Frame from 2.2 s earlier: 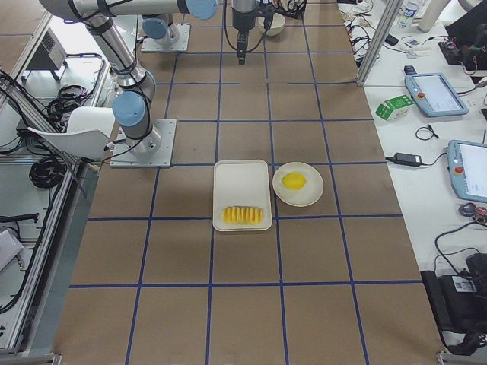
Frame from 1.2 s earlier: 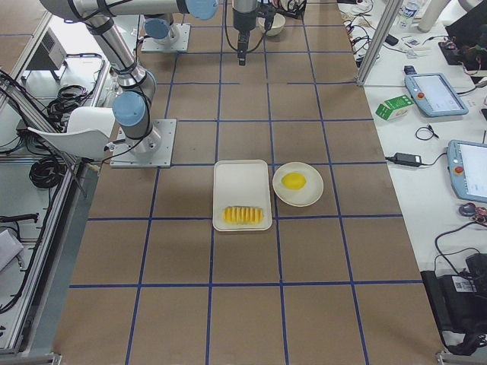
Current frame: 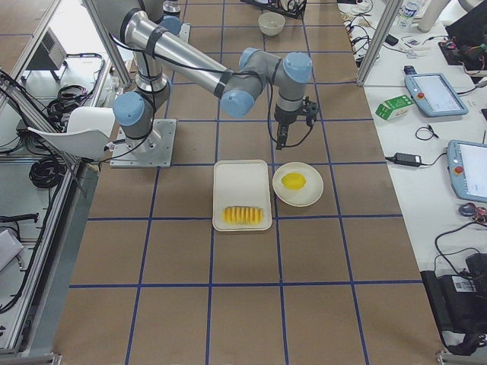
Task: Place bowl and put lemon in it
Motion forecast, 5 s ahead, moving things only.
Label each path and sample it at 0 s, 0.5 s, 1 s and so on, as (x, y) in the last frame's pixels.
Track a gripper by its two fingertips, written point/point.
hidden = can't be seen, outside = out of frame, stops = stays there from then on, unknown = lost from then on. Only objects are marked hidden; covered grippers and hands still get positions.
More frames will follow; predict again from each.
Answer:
white bowl: (272, 24) (272, 24) (272, 24) (272, 24) (271, 23) (271, 21) (272, 34) (272, 50) (270, 62) (271, 69) (272, 74)
yellow lemon: (294, 181) (294, 181) (294, 181) (296, 175) (303, 152) (310, 130) (315, 119) (314, 118) (312, 118) (310, 113) (308, 104)
right gripper: (279, 149)/(282, 141) (284, 163)/(287, 155) (289, 178)/(292, 168) (294, 181)/(297, 172) (301, 158)/(304, 149) (309, 135)/(312, 127) (312, 125)/(315, 116) (312, 123)/(315, 115) (309, 124)/(312, 116) (308, 118)/(311, 110) (305, 110)/(308, 102)
left gripper: outside outside outside (270, 21)/(270, 17) (270, 19)/(270, 16) (270, 17)/(270, 15) (271, 30)/(271, 27) (269, 46)/(269, 43) (267, 57)/(267, 54) (269, 57)/(269, 53) (272, 55)/(272, 50)

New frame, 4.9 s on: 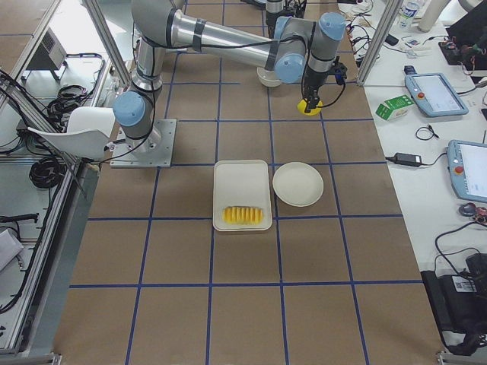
yellow lemon: (310, 107) (300, 94) (290, 80) (281, 67) (278, 69) (275, 70) (274, 72) stops
right gripper: (307, 113)/(310, 105) (298, 99)/(301, 91) (289, 85)/(291, 78) (280, 71)/(282, 65) (276, 73)/(278, 66) (273, 75)/(275, 68) (272, 76)/(274, 70) (272, 76)/(274, 70) (273, 76)/(274, 69) (273, 76)/(275, 68) (271, 67)/(272, 61)

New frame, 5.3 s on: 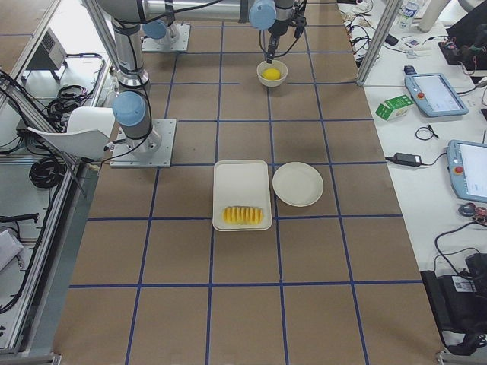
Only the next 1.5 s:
right gripper: (269, 62)/(271, 56) (259, 63)/(261, 58) (249, 65)/(250, 59) (242, 65)/(243, 60)

